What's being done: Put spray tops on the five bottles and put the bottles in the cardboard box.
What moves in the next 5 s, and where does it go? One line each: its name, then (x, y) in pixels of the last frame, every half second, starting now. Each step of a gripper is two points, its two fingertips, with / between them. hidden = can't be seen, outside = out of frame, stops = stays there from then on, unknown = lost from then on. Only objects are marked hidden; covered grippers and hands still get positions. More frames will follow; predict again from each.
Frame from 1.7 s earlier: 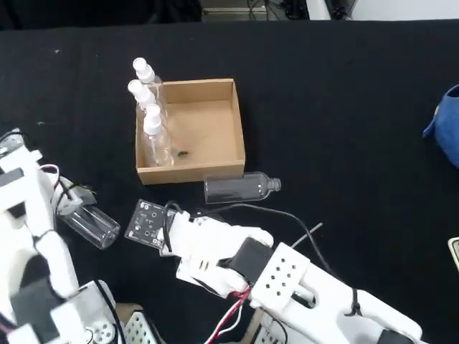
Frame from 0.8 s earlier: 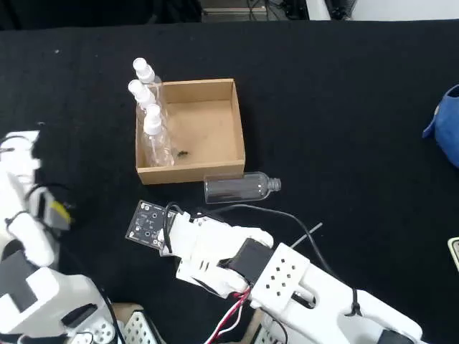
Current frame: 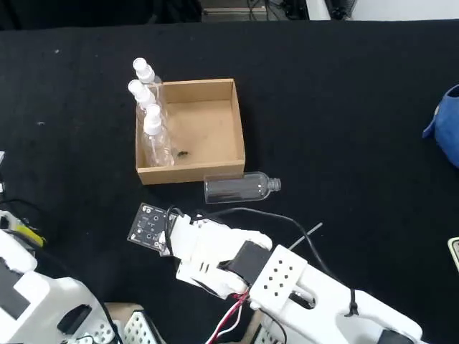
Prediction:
clear plastic bottle: hidden (14, 248) (9, 255) (2, 278) (2, 278) (1, 278) (22, 241) (76, 194) (157, 155) (183, 159) (192, 171)
white spray top with tube: hidden hidden hidden hidden hidden hidden hidden (271, 127) (292, 93) (260, 80) (222, 77)
left gripper: (45, 244)/(14, 247) (43, 252)/(7, 253) (34, 251)/(2, 255) (22, 244)/(0, 257) (24, 245)/(0, 258) (23, 245)/(0, 258) (44, 212)/(8, 215) (99, 167)/(61, 162) (184, 156)/(141, 140) (210, 161)/(170, 142) (221, 168)/(183, 148)
right gripper: (186, 261)/(194, 244) (186, 261)/(194, 244) (183, 262)/(190, 243) (171, 266)/(178, 242) (173, 263)/(180, 243) (174, 258)/(177, 247) (205, 185)/(215, 177) (255, 110)/(283, 103) (290, 55)/(321, 61) (257, 40)/(290, 44) (216, 39)/(249, 39)

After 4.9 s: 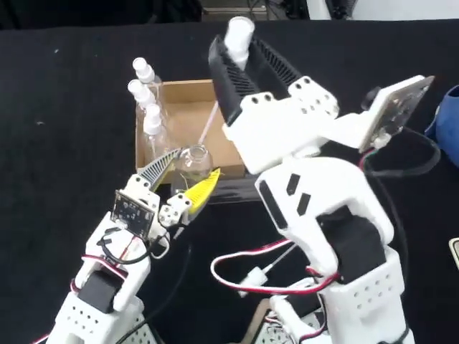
clear plastic bottle: (192, 171) (192, 170) (192, 170) (192, 171) (192, 172) (193, 171) (194, 169) (196, 171) (209, 178) (214, 182) (215, 181)
white spray top with tube: (224, 74) (216, 86) (213, 89) (204, 121) (200, 145) (198, 152) (199, 150) (202, 153) (218, 165) (225, 170) (225, 171)
left gripper: (220, 168)/(182, 148) (222, 166)/(183, 146) (221, 167)/(183, 146) (220, 173)/(184, 146) (221, 170)/(184, 148) (222, 163)/(184, 144) (223, 160)/(184, 140) (226, 163)/(187, 142) (239, 177)/(203, 152) (246, 183)/(210, 157) (246, 183)/(210, 157)
right gripper: (218, 36)/(252, 35) (208, 48)/(238, 49) (205, 54)/(234, 53) (198, 101)/(224, 93) (193, 137)/(220, 119) (202, 167)/(230, 145) (195, 174)/(228, 149) (182, 174)/(228, 147) (194, 179)/(239, 157) (200, 182)/(243, 160) (199, 182)/(241, 160)

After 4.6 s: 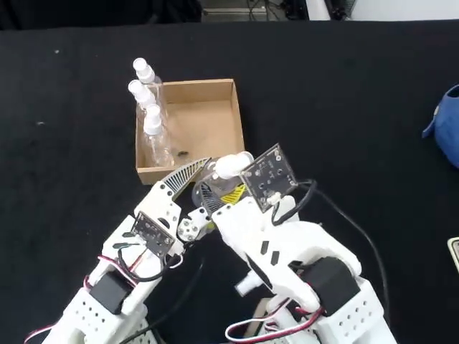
clear plastic bottle: (214, 182) (216, 181) (220, 177) (235, 158) (239, 127) (227, 118) (218, 111) (216, 107) (218, 107) (220, 109) (223, 109)
white spray top with tube: (226, 171) (225, 171) (227, 167) (242, 149) (252, 123) (234, 106) (221, 93) (218, 90) (221, 91) (223, 92) (226, 90)
left gripper: (247, 183)/(212, 158) (246, 182)/(210, 156) (243, 183)/(208, 156) (235, 193)/(203, 161) (219, 183)/(195, 166) (181, 184)/(155, 174) (149, 182)/(121, 179) (134, 179)/(106, 179) stops
right gripper: (201, 182)/(244, 161) (199, 182)/(240, 160) (201, 179)/(240, 157) (218, 164)/(254, 144) (224, 125)/(265, 109) (211, 112)/(248, 100) (202, 101)/(236, 93) (201, 95)/(233, 90) (204, 96)/(236, 91) (206, 97)/(238, 92) (210, 97)/(239, 92)

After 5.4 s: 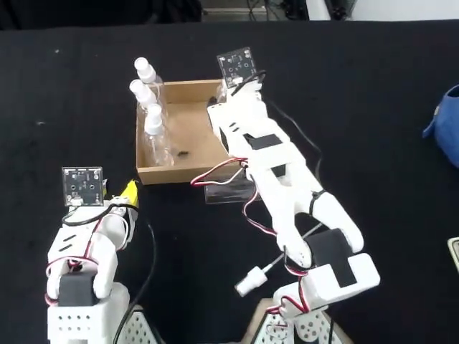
clear plastic bottle: (240, 188) (240, 188) (240, 188) (240, 188) (240, 188) (240, 188) (240, 188) (240, 188) (240, 191) (236, 204) (229, 206)
left gripper: (134, 180)/(106, 179) (133, 180)/(105, 179) (133, 180)/(105, 179) (133, 180)/(105, 179) (133, 180)/(105, 179) (133, 180)/(105, 179) (133, 180)/(105, 179) (133, 180)/(105, 179) (133, 180)/(105, 179) (133, 180)/(105, 179) (123, 178)/(95, 180)
right gripper: (212, 97)/(240, 92) (212, 97)/(241, 92) (213, 99)/(242, 94) (214, 106)/(243, 98) (216, 111)/(246, 102) (219, 113)/(250, 105) (230, 122)/(262, 114) (274, 163)/(304, 154) (272, 189)/(303, 181) (263, 211)/(293, 199) (248, 224)/(273, 208)

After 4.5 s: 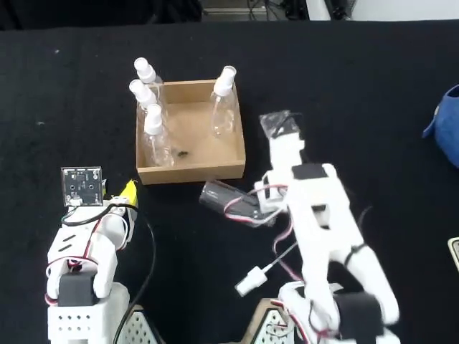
clear plastic bottle: (236, 204) (229, 206) (229, 206) (229, 206) (213, 217) (188, 226) (186, 218) (193, 212) stops
left gripper: (133, 180)/(105, 179) (123, 178)/(95, 180) (112, 176)/(83, 179) (112, 176)/(83, 179) (109, 176)/(80, 180) (107, 193)/(79, 193) (140, 217)/(114, 209) (181, 223)/(157, 207) (212, 206)/(177, 188) (218, 206)/(181, 187) (210, 216)/(176, 192)
right gripper: (263, 211)/(293, 199) (248, 224)/(273, 208) (238, 232)/(261, 211) (232, 228)/(250, 205) (216, 236)/(233, 211) (199, 247)/(213, 221) (207, 240)/(224, 216) (277, 229)/(299, 213) (304, 229)/(326, 215) stops

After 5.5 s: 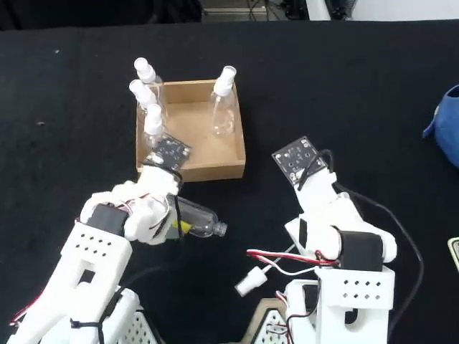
clear plastic bottle: (189, 215) (189, 214) (189, 214) (189, 214) (177, 226) (165, 237) (153, 243) (151, 247) stops
left gripper: (192, 228)/(169, 196) (199, 252)/(184, 202) (201, 247)/(188, 201) (202, 241)/(191, 199) (189, 250)/(179, 211) (176, 260)/(167, 222) (159, 265)/(152, 227) (175, 270)/(158, 227) (179, 276)/(159, 231) (158, 272)/(147, 231) (158, 277)/(148, 234)
right gripper: (306, 229)/(327, 216) (328, 229)/(351, 219) (334, 236)/(356, 226) (334, 236)/(356, 226) (332, 236)/(355, 226) (331, 236)/(353, 225) (326, 235)/(347, 223) stops

